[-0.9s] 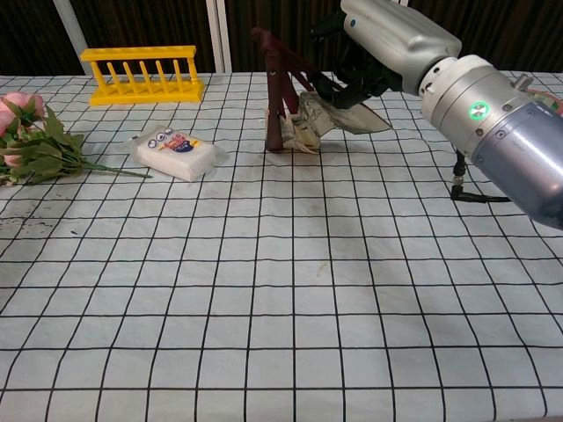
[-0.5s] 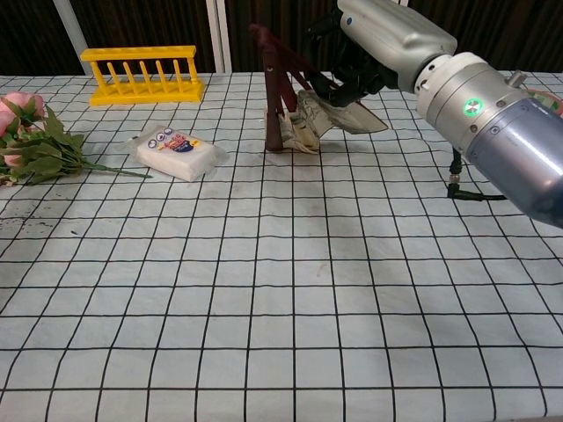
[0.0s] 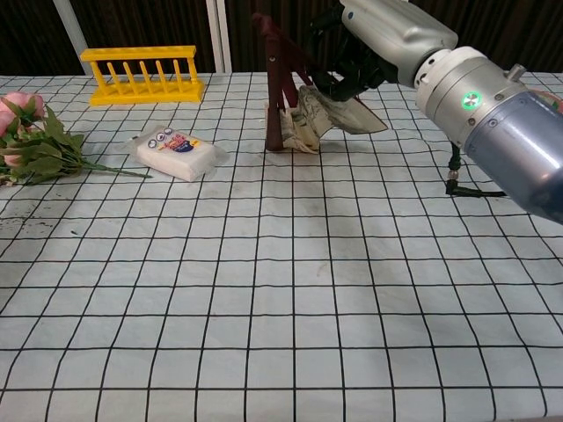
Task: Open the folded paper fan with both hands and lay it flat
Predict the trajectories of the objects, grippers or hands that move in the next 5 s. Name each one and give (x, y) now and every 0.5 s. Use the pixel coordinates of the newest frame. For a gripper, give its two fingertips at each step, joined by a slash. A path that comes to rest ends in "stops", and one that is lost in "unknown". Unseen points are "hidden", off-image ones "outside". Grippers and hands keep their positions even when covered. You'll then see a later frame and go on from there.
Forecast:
paper folding fan with dark red ribs: (308, 99) (314, 84) (308, 44) (289, 33) (275, 25) (272, 20) (270, 16) (272, 14) (277, 15) (271, 16) (292, 14)
left gripper: outside outside outside (103, 102)/(120, 14) (193, 72)/(195, 0) (206, 68)/(210, 26) (219, 73)/(219, 41) (226, 80)/(224, 48) (232, 83)/(229, 57) (225, 76)/(224, 58) (193, 50)/(195, 35)
right gripper: (311, 73)/(313, 58) (320, 41)/(318, 24) (314, 0)/(311, 0) outside outside outside outside outside outside outside outside

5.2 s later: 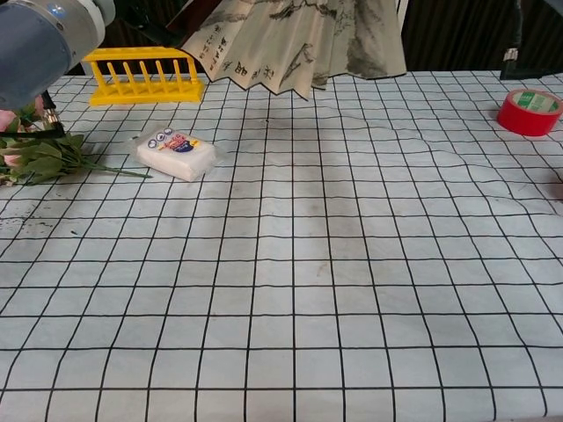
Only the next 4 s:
paper folding fan with dark red ribs: (301, 13) (339, 13) (356, 25) (370, 52) (381, 79) (358, 119) (335, 167) (333, 186) (332, 189)
left gripper: (180, 40)/(183, 26) (157, 18)/(160, 4) (156, 21)/(160, 7) (170, 42)/(173, 27) (180, 70)/(185, 54) (177, 98)/(184, 82) (174, 142)/(176, 119) (145, 171)/(156, 127) (90, 157)/(111, 81)
right gripper: outside outside outside (487, 6)/(494, 3) (494, 38)/(499, 24) (506, 96)/(504, 35) (529, 152)/(527, 42) (554, 176)/(539, 68) outside

